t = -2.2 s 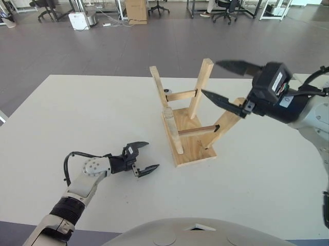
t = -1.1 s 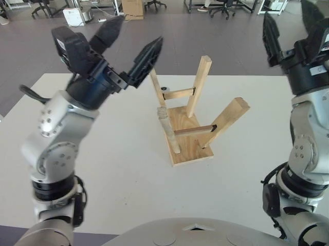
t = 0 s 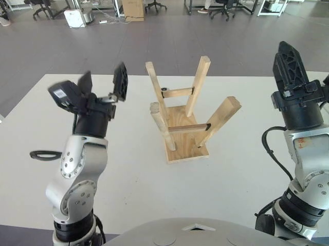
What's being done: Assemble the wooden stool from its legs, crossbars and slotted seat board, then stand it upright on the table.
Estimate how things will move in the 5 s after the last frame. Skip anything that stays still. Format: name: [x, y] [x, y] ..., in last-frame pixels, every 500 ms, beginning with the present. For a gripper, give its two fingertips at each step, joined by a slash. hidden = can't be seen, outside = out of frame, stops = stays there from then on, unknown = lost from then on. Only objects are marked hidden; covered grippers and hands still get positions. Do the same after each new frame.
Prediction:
wooden stool: [188, 117] [188, 117] [187, 117] [185, 115] [201, 129] [208, 134] [206, 132] [208, 130] [208, 130] [214, 126] [232, 125]
left gripper: [89, 71]/[123, 62] [105, 80]/[139, 79] [119, 92]/[153, 97] [127, 112]/[154, 115] [118, 74]/[147, 84] [164, 83]/[190, 105] [192, 91]/[212, 112] [200, 76]/[227, 92] [204, 76]/[234, 96] [137, 15]/[174, 20] [119, 21]/[152, 26]
right gripper: [290, 47]/[282, 42] [268, 72]/[251, 74] [248, 91]/[225, 99] [239, 87]/[219, 94] [255, 66]/[236, 74] [235, 89]/[225, 100] [217, 106]/[211, 119] [256, 65]/[249, 67] [233, 87]/[230, 97] [259, 57]/[258, 68] [300, 42]/[295, 47]

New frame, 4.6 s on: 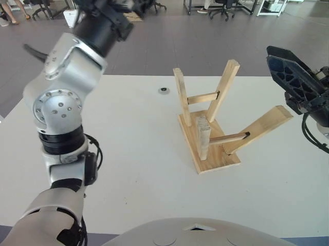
wooden stool: [215, 126] [236, 124] [238, 122] [229, 118] [205, 114] [194, 114] [194, 116] [193, 116] [192, 116] [192, 115] [190, 106]
left gripper: [121, 0]/[159, 0] [119, 26]/[150, 32] [130, 50]/[155, 62] [149, 71]/[168, 90] [136, 97]/[152, 116] [144, 119]/[152, 131] [153, 139]/[156, 142] [154, 141]/[155, 142] [152, 138]/[154, 140] [152, 139]/[153, 141] [151, 115]/[152, 117]
right gripper: [267, 47]/[267, 57] [308, 41]/[302, 44] [303, 65]/[295, 66] [268, 107]/[261, 113] [239, 120]/[231, 130] [229, 129]/[226, 134] [224, 145]/[223, 147] [223, 148]/[222, 149] [223, 146]/[221, 148] [225, 144]/[223, 146] [233, 115]/[231, 118]

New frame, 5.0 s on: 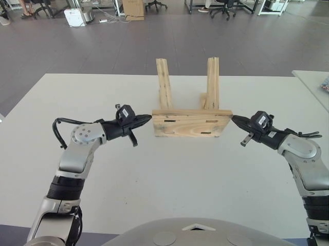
wooden stool: [190, 106] [184, 107] [181, 107] [182, 105] [183, 106] [186, 108] [186, 70] [189, 55] [198, 67] [210, 77] [222, 82]
left gripper: [151, 115]/[152, 117] [152, 134]/[155, 143] [145, 134]/[152, 152] [143, 120]/[151, 139] [154, 123]/[160, 137] [153, 122]/[156, 129] [141, 57]/[143, 53] [143, 39]/[146, 31] [138, 54]/[143, 53] [124, 57]/[129, 61] [119, 69]/[128, 67]
right gripper: [233, 115]/[231, 118] [222, 134]/[219, 144] [218, 133]/[212, 151] [217, 117]/[207, 137] [209, 122]/[201, 134] [215, 124]/[209, 131] [225, 65]/[220, 60] [220, 40]/[215, 30] [222, 57]/[219, 47] [233, 71]/[237, 58] [250, 81]/[264, 59]

